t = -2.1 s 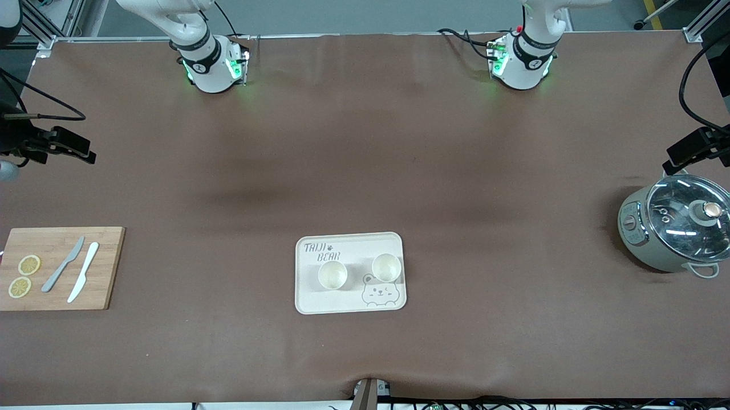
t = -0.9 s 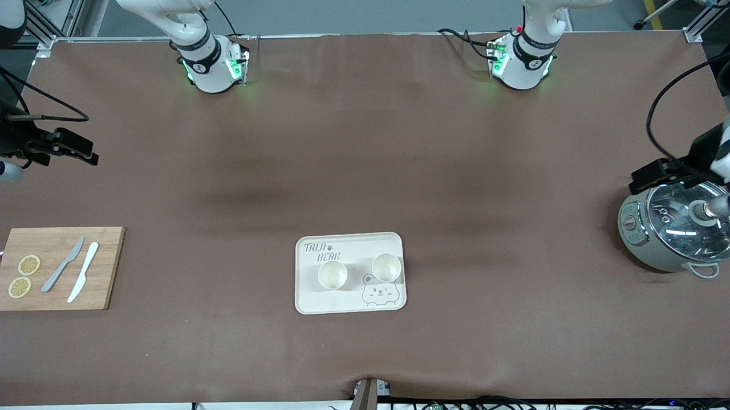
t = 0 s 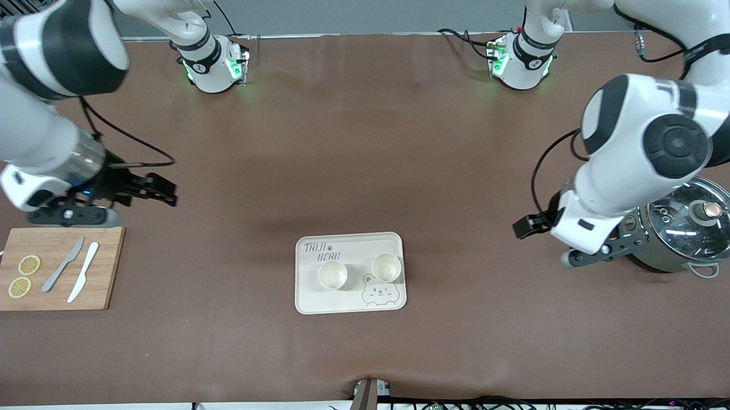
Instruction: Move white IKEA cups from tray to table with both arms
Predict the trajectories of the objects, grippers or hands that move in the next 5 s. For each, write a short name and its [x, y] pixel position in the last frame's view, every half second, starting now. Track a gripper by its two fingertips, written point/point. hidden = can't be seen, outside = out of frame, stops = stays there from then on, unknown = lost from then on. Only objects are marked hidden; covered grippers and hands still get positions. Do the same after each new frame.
white cup: [387, 268] [387, 268] [387, 268] [387, 268] [387, 268] [387, 268] [387, 268] [387, 268] [390, 271] [411, 275] [444, 279]
robot's left gripper: [521, 235]/[560, 224] [463, 248]/[498, 235] [411, 261]/[443, 247] [391, 266]/[421, 254] [383, 267]/[412, 255] [383, 266]/[411, 255] [390, 266]/[401, 262] [396, 267]/[397, 266] [397, 268]/[398, 267] [414, 270]/[415, 270] [456, 277]/[457, 276]
robot's right gripper: [134, 202]/[176, 202] [215, 222]/[254, 224] [241, 243]/[278, 245] [266, 258]/[301, 259] [276, 266]/[310, 266] [286, 270]/[319, 269] [298, 269]/[330, 268] [302, 274]/[333, 273] [301, 277]/[332, 277] stops

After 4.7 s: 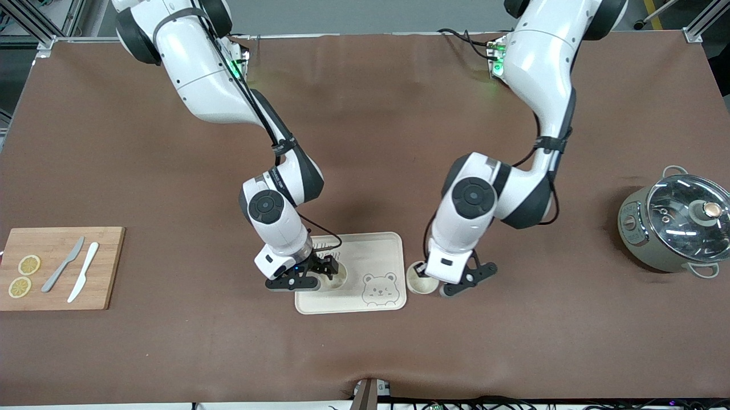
white cup: [332, 274] [331, 274] [322, 275] [326, 276] [327, 276] [321, 274] [281, 280] [255, 283] [231, 285] [207, 288] [205, 289]
white cup: [422, 278] [460, 281] [500, 285] [533, 288] [548, 295] stops
robot's left gripper: [433, 274]/[434, 273] [472, 277]/[473, 277] [512, 281]/[513, 280] [546, 283]/[547, 282] [561, 291]/[562, 291] [563, 293]/[564, 293] [557, 295]/[570, 290] [555, 301]/[586, 290] [575, 305]/[608, 293] [590, 287]/[626, 275] [597, 255]/[638, 246]
robot's right gripper: [299, 278]/[330, 277] [305, 280]/[324, 279] [312, 280]/[318, 280] [317, 281]/[318, 281] [317, 280]/[319, 280] [311, 277]/[313, 277] [268, 284]/[270, 284] [222, 289]/[224, 289] [185, 293]/[186, 292] [189, 295]/[191, 295] [195, 298]/[196, 297]

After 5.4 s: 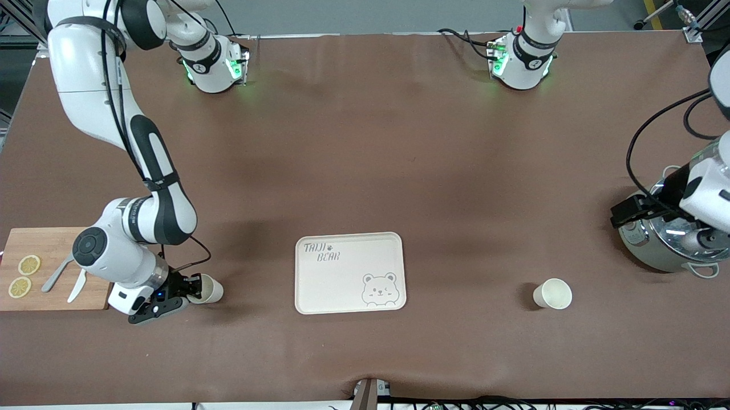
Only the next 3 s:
robot's left gripper: [615, 224]/[661, 218] [628, 195]/[678, 191] [627, 176]/[676, 172] stops
robot's right gripper: [190, 299]/[199, 296] [172, 303]/[202, 292] [153, 284]/[186, 272] [95, 239]/[134, 229] [40, 191]/[86, 187] [36, 180]/[82, 176] [37, 180]/[82, 176]

